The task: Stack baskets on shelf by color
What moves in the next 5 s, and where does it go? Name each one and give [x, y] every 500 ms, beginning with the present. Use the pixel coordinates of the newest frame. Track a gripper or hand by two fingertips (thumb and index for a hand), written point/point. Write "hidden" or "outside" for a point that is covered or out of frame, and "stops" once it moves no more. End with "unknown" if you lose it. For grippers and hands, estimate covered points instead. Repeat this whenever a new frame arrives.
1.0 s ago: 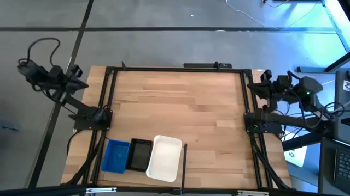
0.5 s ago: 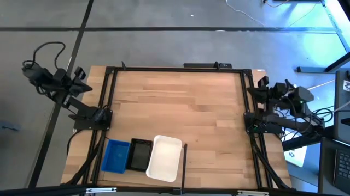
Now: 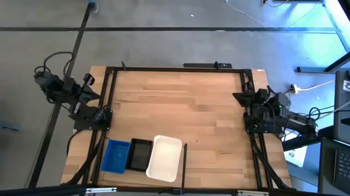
human hand: outside [48, 7]/[54, 7] [59, 18]/[64, 17] [13, 127]/[7, 132] [22, 153]/[25, 157] outside outside outside outside outside outside
robot's left gripper: [101, 97]/[101, 97] [109, 105]/[109, 105] [118, 112]/[118, 112] [128, 120]/[128, 120] [133, 124]/[133, 124] stops
robot's right gripper: [234, 93]/[234, 93] [226, 99]/[226, 99] stops

